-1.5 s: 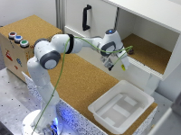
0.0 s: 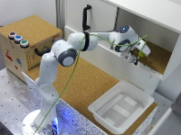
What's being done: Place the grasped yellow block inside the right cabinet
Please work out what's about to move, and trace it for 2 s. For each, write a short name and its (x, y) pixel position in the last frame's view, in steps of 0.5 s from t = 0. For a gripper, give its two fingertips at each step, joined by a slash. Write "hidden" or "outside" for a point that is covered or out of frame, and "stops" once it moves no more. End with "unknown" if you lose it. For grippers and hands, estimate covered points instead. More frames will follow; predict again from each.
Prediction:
yellow block: (142, 54) (139, 54) (137, 54) stops
gripper: (146, 52)/(141, 49) (146, 50)/(138, 45) (135, 51)/(127, 47) (122, 58)/(114, 53) (109, 64)/(101, 59)

